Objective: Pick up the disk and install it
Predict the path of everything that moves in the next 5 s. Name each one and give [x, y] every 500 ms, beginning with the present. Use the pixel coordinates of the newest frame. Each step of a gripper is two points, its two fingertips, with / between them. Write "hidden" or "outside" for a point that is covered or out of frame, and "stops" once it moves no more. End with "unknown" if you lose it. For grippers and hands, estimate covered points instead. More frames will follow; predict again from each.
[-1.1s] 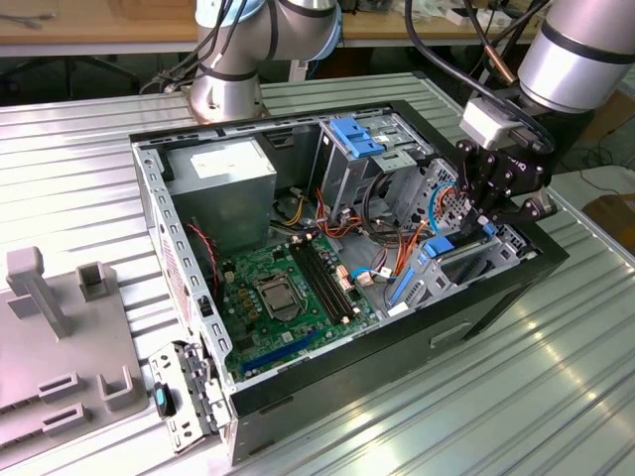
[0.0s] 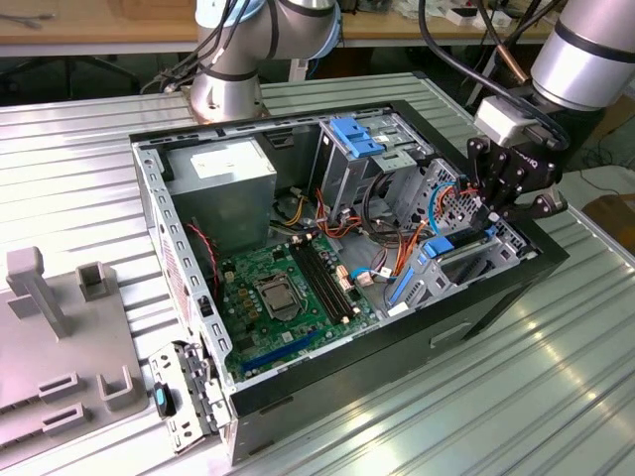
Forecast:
gripper: [485, 220]/[485, 221] [488, 219]/[488, 219] [493, 214]/[494, 214] [494, 208]/[494, 209] [490, 203]/[490, 203] [487, 200]/[487, 200] [486, 195]/[486, 195] [485, 192]/[486, 192] stops

